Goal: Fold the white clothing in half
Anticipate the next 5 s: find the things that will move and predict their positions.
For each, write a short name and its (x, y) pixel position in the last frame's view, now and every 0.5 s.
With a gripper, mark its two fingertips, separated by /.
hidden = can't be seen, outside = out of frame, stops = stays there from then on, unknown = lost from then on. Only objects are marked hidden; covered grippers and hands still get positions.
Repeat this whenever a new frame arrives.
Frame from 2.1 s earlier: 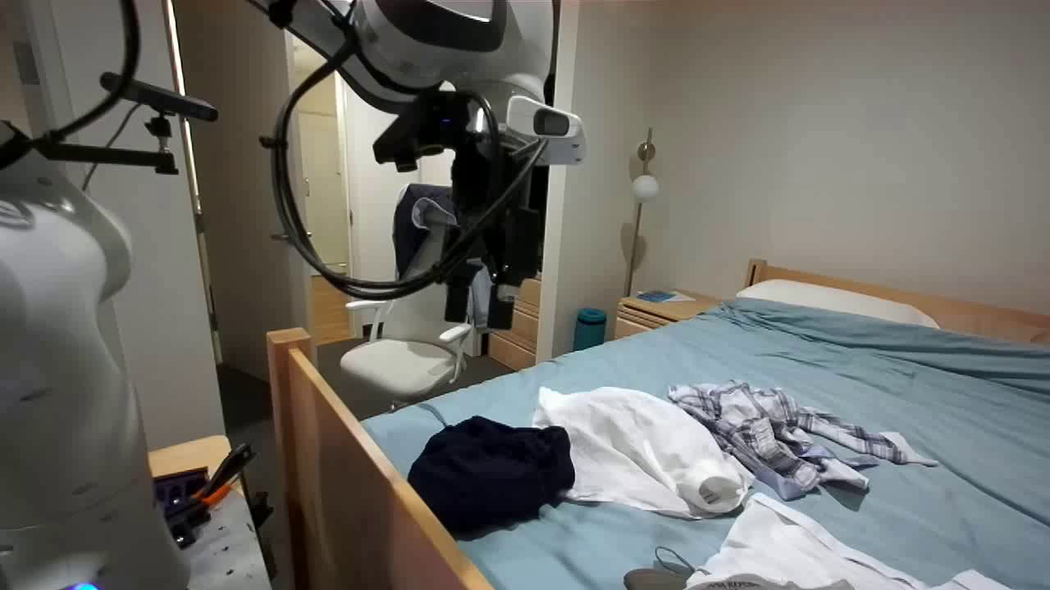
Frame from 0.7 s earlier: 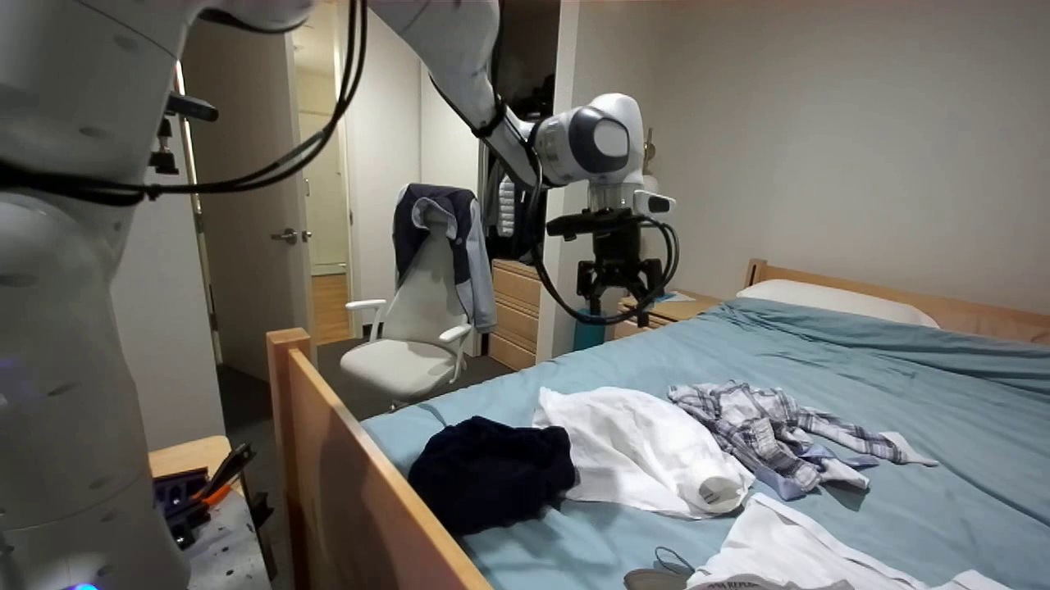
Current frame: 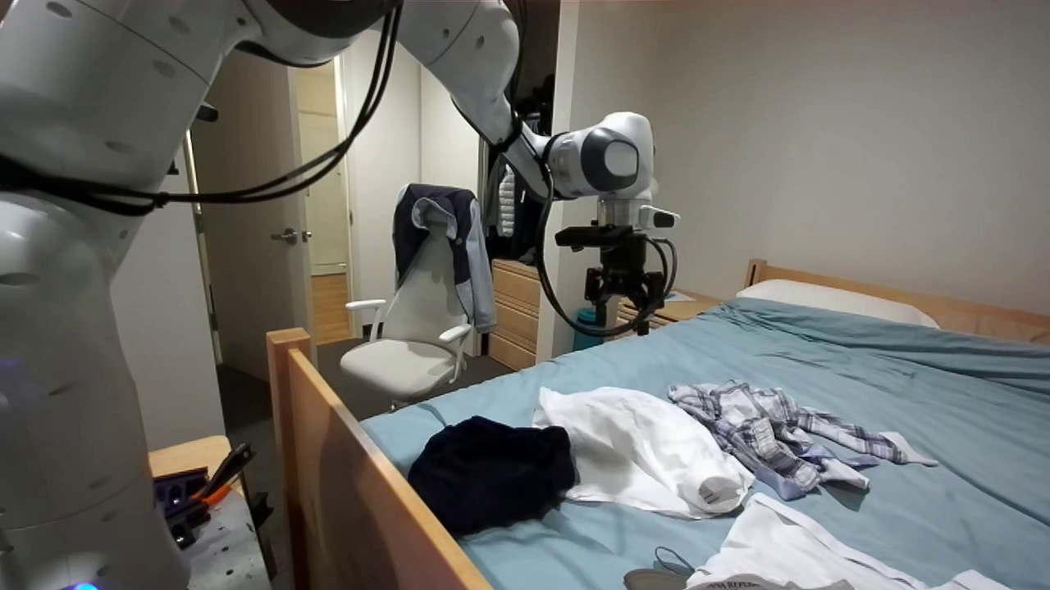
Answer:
gripper: (641, 334)/(603, 326) (635, 332)/(601, 321) (613, 335)/(582, 320) (612, 341)/(581, 326) (613, 373)/(584, 356) (611, 379)/(582, 362) (608, 386)/(579, 371) (594, 424)/(566, 406) (672, 463)/(638, 435) (742, 470)/(694, 439) (727, 478)/(682, 446)

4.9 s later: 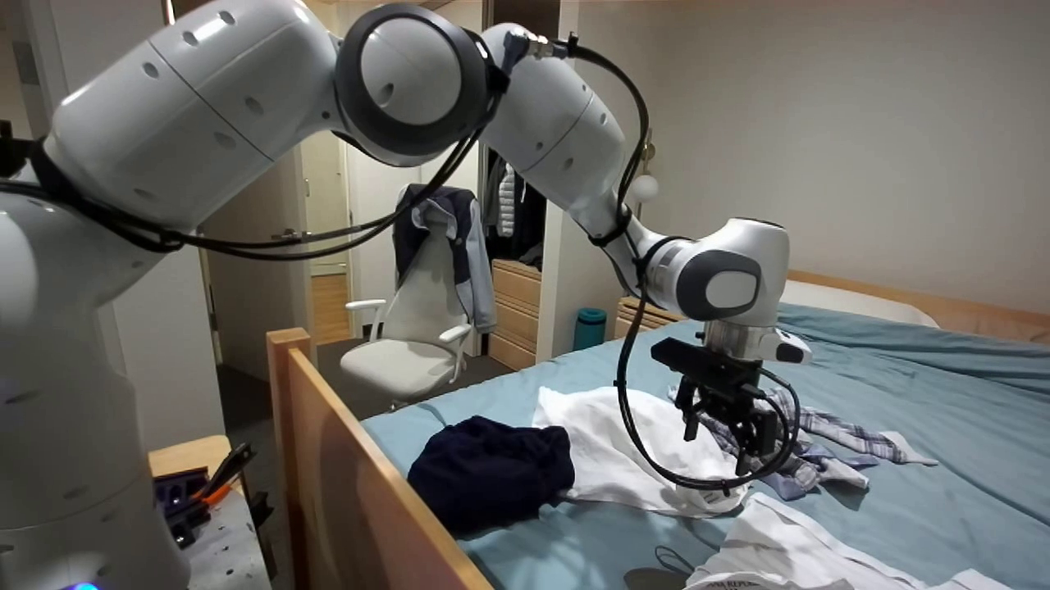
white shirt: (640, 449) (640, 449) (640, 449) (652, 448) (689, 446) (730, 452) (790, 491) (849, 530) (830, 551) (778, 551) (790, 542)
gripper: (739, 473)/(692, 442) (707, 492)/(667, 458) (705, 494)/(673, 466) (699, 477)/(686, 466) (763, 470)/(759, 467) (928, 393)/(922, 390) outside outside outside outside outside

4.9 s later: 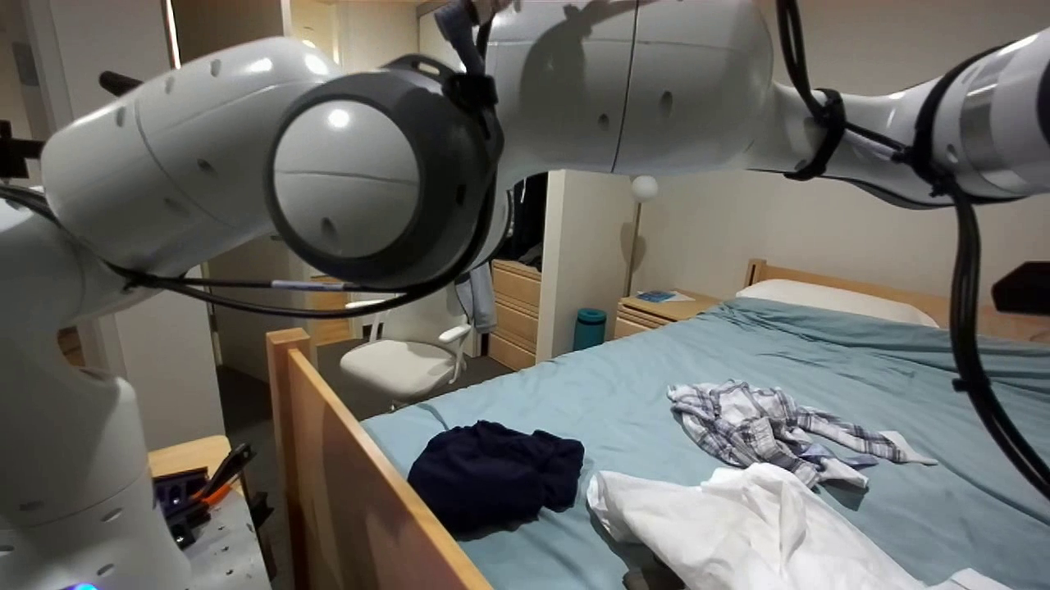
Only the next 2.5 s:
white shirt: (774, 551) (834, 517) (854, 496) (813, 505) (791, 516) (785, 523)
gripper: outside (1021, 365)/(1010, 364) (867, 332)/(860, 331) (803, 366)/(798, 366) (774, 402)/(769, 401) (778, 429)/(764, 429)

